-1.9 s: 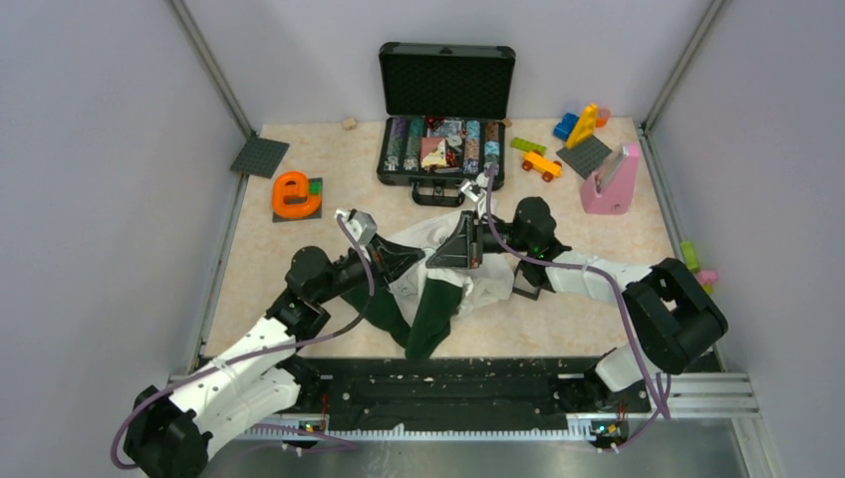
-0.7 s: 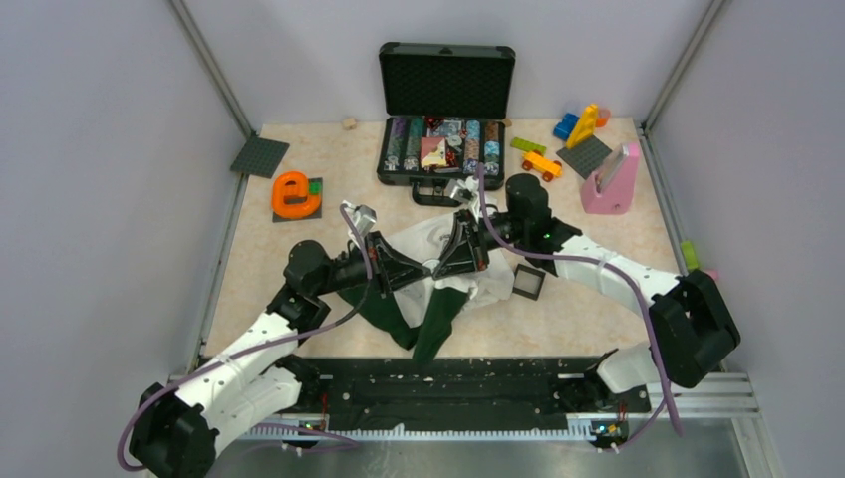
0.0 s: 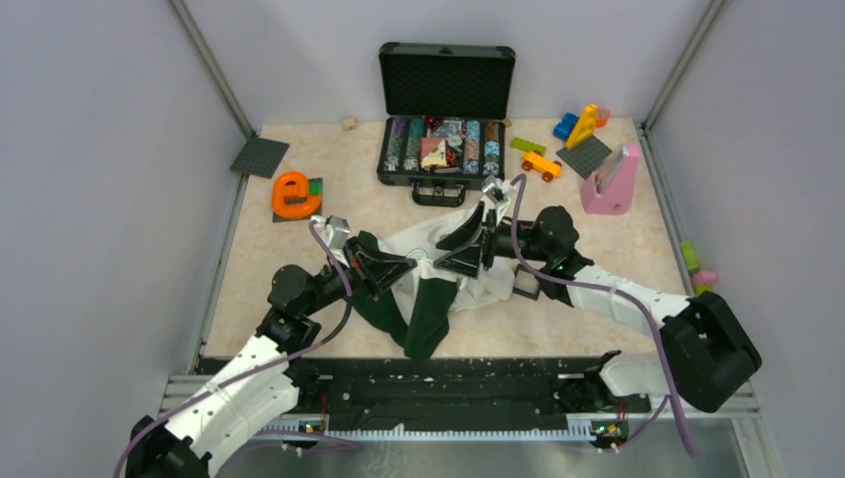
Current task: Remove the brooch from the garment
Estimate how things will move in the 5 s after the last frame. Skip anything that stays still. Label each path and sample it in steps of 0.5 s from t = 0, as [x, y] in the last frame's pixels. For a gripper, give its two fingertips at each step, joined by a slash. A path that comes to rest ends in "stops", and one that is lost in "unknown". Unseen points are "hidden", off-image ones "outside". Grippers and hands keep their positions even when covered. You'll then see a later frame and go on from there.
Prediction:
robot's right gripper: [434, 262]/[435, 245] [422, 259]/[423, 246] [418, 258]/[417, 249] [415, 257]/[414, 250] [413, 253]/[413, 251] [412, 253]/[412, 252] [413, 257]/[413, 256] [413, 262]/[413, 261] [413, 264]/[413, 257] [410, 262]/[410, 255] [409, 258]/[409, 256]

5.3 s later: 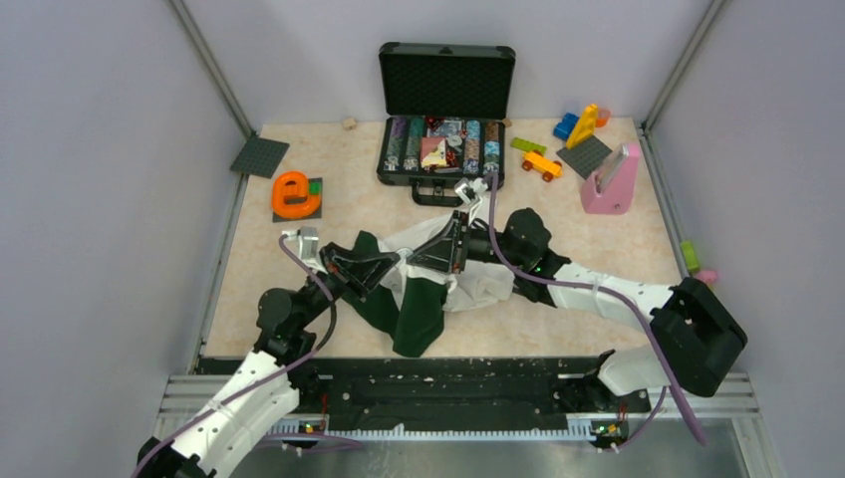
small round brooch: [405, 255] [403, 252] [404, 254] [405, 254] [405, 254] [404, 255] [403, 257] [406, 265] [415, 268] [419, 271] [420, 274]
robot's left gripper: [397, 253]/[397, 253] [394, 252]/[394, 252] [397, 252]/[397, 252] [397, 252]/[397, 252] [398, 252]/[398, 252] [397, 252]/[397, 252] [395, 255]/[395, 255] [403, 267]/[403, 268] [413, 267]/[413, 267] [417, 274]/[417, 274] [417, 278]/[417, 278]
robot's right gripper: [408, 256]/[409, 254] [408, 254]/[412, 244] [406, 258]/[408, 250] [405, 260]/[407, 252] [404, 259]/[404, 257] [402, 263]/[402, 261] [402, 261]/[401, 260] [408, 272]/[408, 270] [418, 271]/[418, 270] [423, 274]/[423, 273] [426, 274]/[426, 264]

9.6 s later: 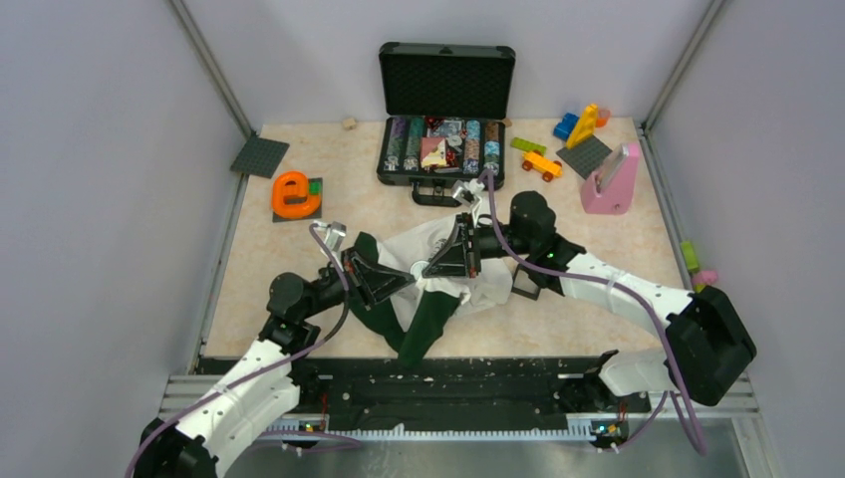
small round brooch: [420, 269] [417, 270] [415, 272] [415, 272] [416, 272] [414, 267] [412, 263] hidden hidden [380, 230] [395, 238]
robot's left gripper: [413, 276]/[413, 276] [414, 276]/[414, 276] [413, 277]/[413, 277] [414, 280]/[414, 280] [415, 278]/[415, 278] [410, 270]/[410, 270] [408, 268]/[408, 268] [403, 274]/[403, 274] [360, 241]/[360, 241] [376, 233]/[376, 233] [397, 246]/[397, 246]
robot's right gripper: [422, 272]/[422, 271] [419, 275]/[419, 274] [417, 274]/[417, 273] [417, 278]/[417, 277] [415, 278]/[417, 274] [421, 283]/[426, 273] [424, 275]/[424, 275] [423, 256]/[423, 256] [446, 251]/[447, 251] [427, 276]/[451, 264] [426, 257]/[445, 242]

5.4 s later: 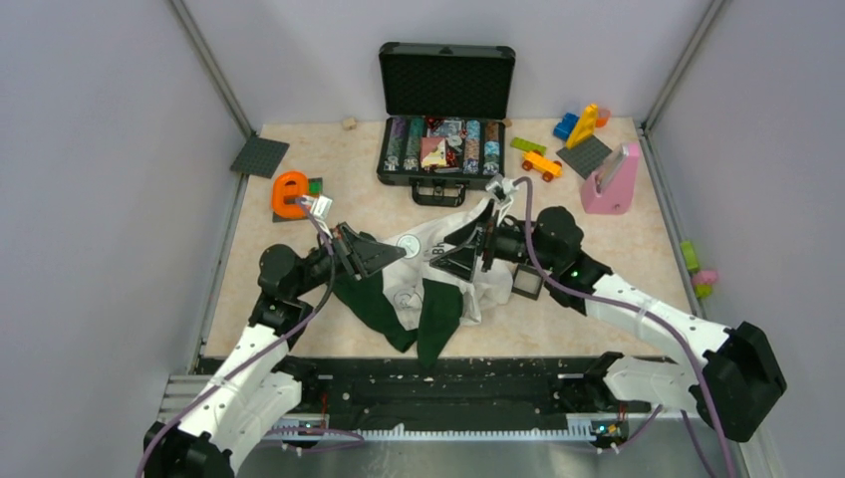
robot's right gripper: [430, 260]/[443, 239] [418, 257]/[425, 243] [413, 264]/[417, 251] [412, 261]/[415, 253] [411, 260]/[415, 249] [408, 256]/[411, 249] [406, 255]/[408, 251] [405, 264]/[408, 250] [409, 265]/[410, 260] stops

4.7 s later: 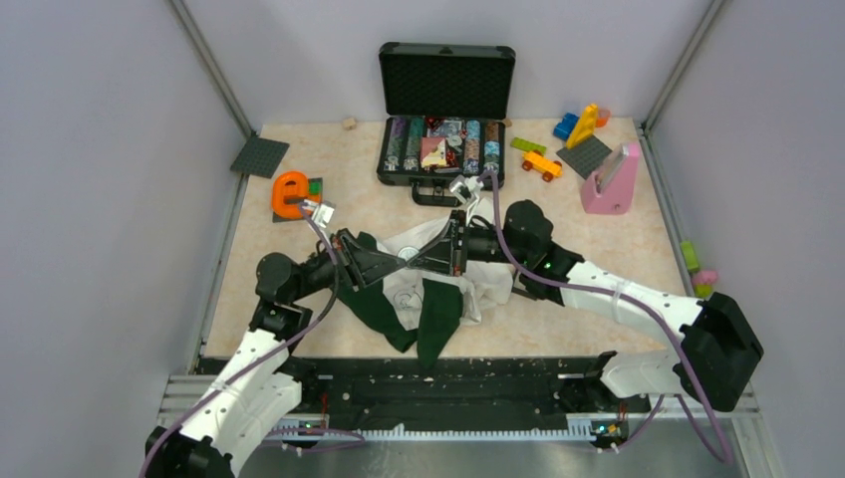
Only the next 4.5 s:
small round brooch: [408, 255] [405, 256] [404, 256] [403, 257] [401, 257] [389, 245] [400, 244] [409, 245] [408, 246] [406, 253]
robot's left gripper: [404, 259]/[404, 259] [401, 260]/[401, 260] [400, 261]/[400, 261] [399, 263]/[399, 263] [398, 264]/[398, 264] [387, 252]/[387, 252] [399, 245]/[399, 245] [406, 250]/[406, 250] [397, 236]/[418, 270] [399, 238]/[421, 273]
robot's right gripper: [408, 260]/[409, 258] [407, 259]/[408, 257] [406, 258]/[407, 257] [406, 258]/[406, 257] [410, 250]/[414, 246] [426, 233]/[438, 239] [421, 228]/[429, 239] [410, 236]/[417, 245] [412, 237]/[412, 238] [411, 249]/[411, 249]

